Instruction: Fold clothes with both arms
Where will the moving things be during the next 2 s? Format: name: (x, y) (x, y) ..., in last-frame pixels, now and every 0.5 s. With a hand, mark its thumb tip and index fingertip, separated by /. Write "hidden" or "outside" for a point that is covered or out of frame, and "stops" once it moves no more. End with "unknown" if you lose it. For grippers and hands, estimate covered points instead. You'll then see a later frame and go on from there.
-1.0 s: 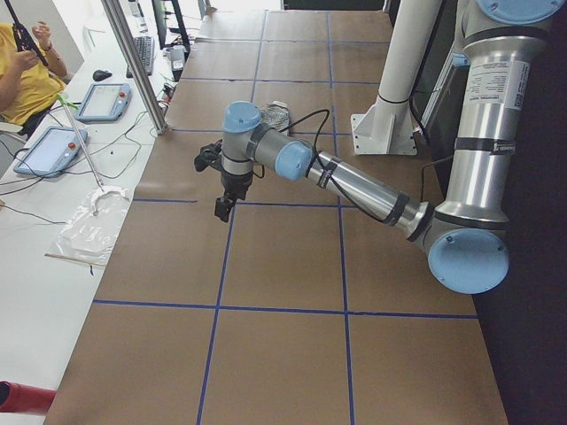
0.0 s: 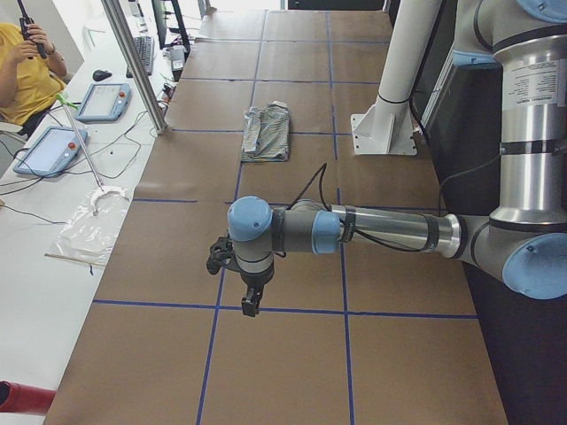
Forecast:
black folding tripod: (29, 28) (27, 34) (25, 39) (23, 39) (21, 35)
human hand on the left: (30, 42)/(37, 47) (30, 49)/(39, 53) (31, 55)/(41, 60) (29, 58)/(40, 61) (24, 56)/(34, 57)
human hand on the right: (30, 26)/(27, 31) (32, 27)/(31, 26) (34, 29)/(35, 20) (35, 32)/(36, 24) (35, 37)/(32, 35)

